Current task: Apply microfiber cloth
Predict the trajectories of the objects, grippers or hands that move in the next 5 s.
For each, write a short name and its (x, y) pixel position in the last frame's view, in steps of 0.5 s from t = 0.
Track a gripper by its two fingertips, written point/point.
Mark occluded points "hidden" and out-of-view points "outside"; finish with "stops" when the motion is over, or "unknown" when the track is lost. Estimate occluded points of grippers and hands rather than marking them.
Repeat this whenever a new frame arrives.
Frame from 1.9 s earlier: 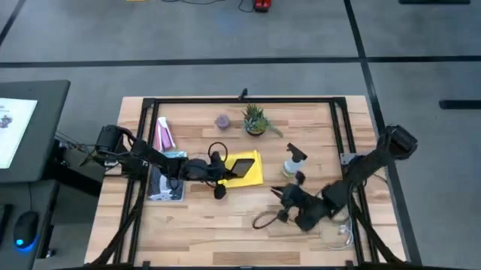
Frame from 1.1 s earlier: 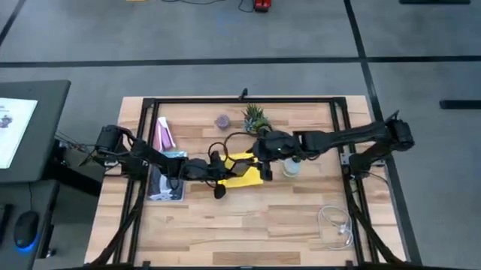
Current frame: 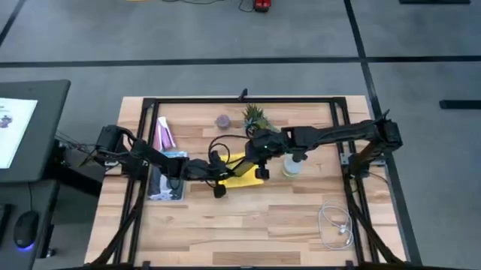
left gripper: (237, 174)/(236, 171) (236, 174)/(235, 170) (236, 175)/(235, 170) (235, 175)/(234, 169) (232, 175)/(231, 167) (228, 174)/(227, 166) (227, 174)/(226, 166) (225, 172)/(224, 164) (224, 170)/(222, 162) (225, 169)/(223, 161) (228, 170)/(226, 161)

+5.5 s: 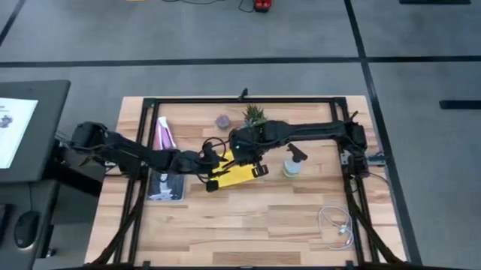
black smartphone: (235, 160) (235, 160) (235, 160) (235, 161) (235, 161) (235, 161) (235, 160) (230, 156) (215, 149) (202, 149) (199, 150)
left gripper: (231, 172)/(228, 160) (232, 170)/(229, 160) (235, 168)/(233, 160) (235, 166)/(233, 160) (235, 165)/(233, 161) (235, 165)/(233, 161) (234, 164)/(233, 161) (229, 163)/(227, 160) (210, 160)/(209, 157) (199, 162)/(198, 159) (195, 163)/(194, 160)
right gripper: (240, 160)/(238, 156) (240, 160)/(238, 157) (240, 160)/(238, 157) (240, 161)/(239, 157) (240, 161)/(239, 157) (240, 161)/(238, 156) (240, 160)/(238, 155) (243, 160)/(238, 151) (244, 163)/(238, 154) (236, 172)/(232, 163) (232, 173)/(230, 168)

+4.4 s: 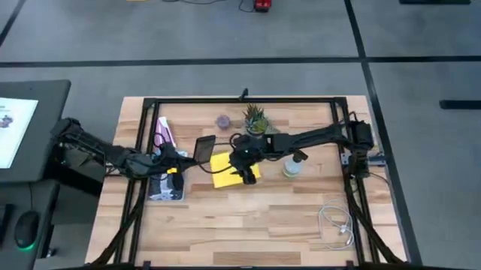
black smartphone: (204, 149) (198, 148) (202, 158) (206, 169) (213, 183) (222, 196) (227, 197) stops
yellow microfiber cloth: (234, 169) (234, 170) (236, 174) (237, 179) (239, 185) (238, 191) (237, 194) (239, 193) (238, 191) (237, 189) (251, 184)
left gripper: (201, 162)/(199, 159) (195, 160)/(193, 157) (198, 171)/(197, 168) (202, 181)/(201, 178) (209, 195)/(208, 192) (220, 205)/(220, 202) (224, 204)/(224, 201) (224, 206)/(224, 202) (219, 204)/(220, 195) (212, 199)/(213, 186) (211, 201)/(213, 189)
right gripper: (237, 172)/(232, 162) (232, 173)/(230, 168) (234, 175)/(232, 170) (235, 177)/(235, 173) (236, 183)/(237, 180) (234, 194)/(236, 190) (229, 199)/(230, 195) (231, 200)/(232, 196) (231, 197)/(232, 193) (230, 194)/(231, 190) (240, 186)/(242, 182)

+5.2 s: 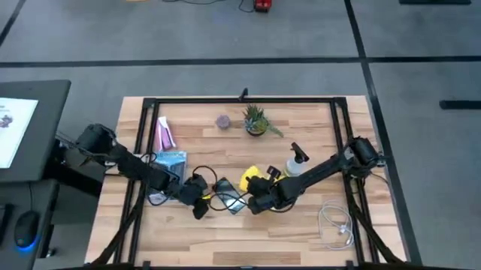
yellow microfiber cloth: (259, 182) (263, 189) stops
left gripper: (213, 204)/(215, 192) (216, 205)/(217, 193) (217, 204)/(218, 192) (219, 203)/(219, 191) (220, 202)/(220, 190) (213, 201)/(211, 191) (209, 201)/(206, 191) (222, 203)/(219, 192) (231, 204)/(228, 193) (236, 201)/(233, 195) (234, 200)/(232, 197)
right gripper: (246, 181)/(248, 178) (233, 194)/(235, 184) (230, 196)/(231, 186) (227, 198)/(228, 189) (224, 200)/(224, 191) (225, 200)/(226, 193) (227, 199)/(228, 195) (230, 198)/(231, 194) (233, 196)/(233, 192) (234, 198)/(235, 192) (239, 198)/(241, 187)

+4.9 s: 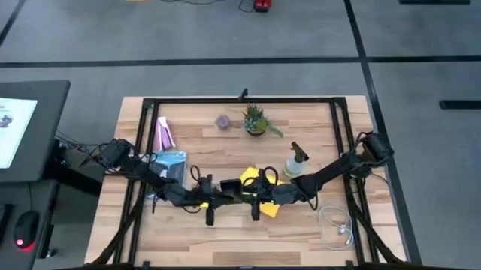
black smartphone: (232, 191) (222, 194) (220, 195) (221, 195) (221, 197) (221, 197) (221, 195) (221, 194) (221, 190) (222, 185) (223, 180)
yellow microfiber cloth: (262, 192) (260, 192) (256, 193) (254, 194) (232, 188) (227, 188) (228, 186) (228, 184) (230, 184) (234, 188) (237, 193)
left gripper: (236, 199)/(234, 197) (224, 203)/(223, 200) (220, 205)/(219, 202) (222, 205)/(221, 202) (222, 207)/(222, 204) (223, 207)/(222, 204) (223, 205)/(222, 202) (224, 203)/(223, 200) (224, 200)/(223, 197) (224, 197)/(223, 194) (225, 192)/(224, 189)
right gripper: (237, 199)/(239, 187) (247, 196)/(250, 186) (248, 196)/(250, 190) (249, 196)/(251, 192) (231, 193)/(233, 189) (221, 195)/(223, 191) (221, 192)/(223, 189) (222, 189)/(224, 186) (223, 189)/(226, 186) (228, 194)/(230, 191) (231, 198)/(233, 195)

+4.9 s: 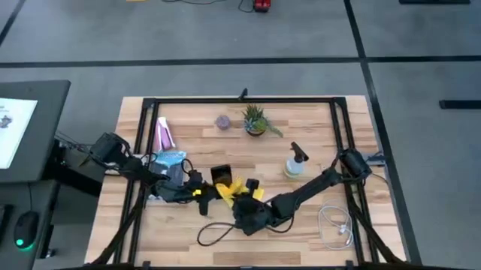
yellow microfiber cloth: (238, 192) (234, 199) (237, 196) (239, 195) (237, 193) (239, 190) (246, 182) (242, 180) (232, 181) (230, 186) (233, 181)
right gripper: (232, 197)/(234, 194) (228, 203)/(230, 200) (231, 201)/(234, 198) (233, 199)/(235, 196) (231, 197)/(233, 194) (231, 194)/(234, 191) (236, 188)/(239, 186) (235, 184)/(238, 182) (229, 181)/(232, 178) (229, 183)/(232, 180) (228, 177)/(231, 174)

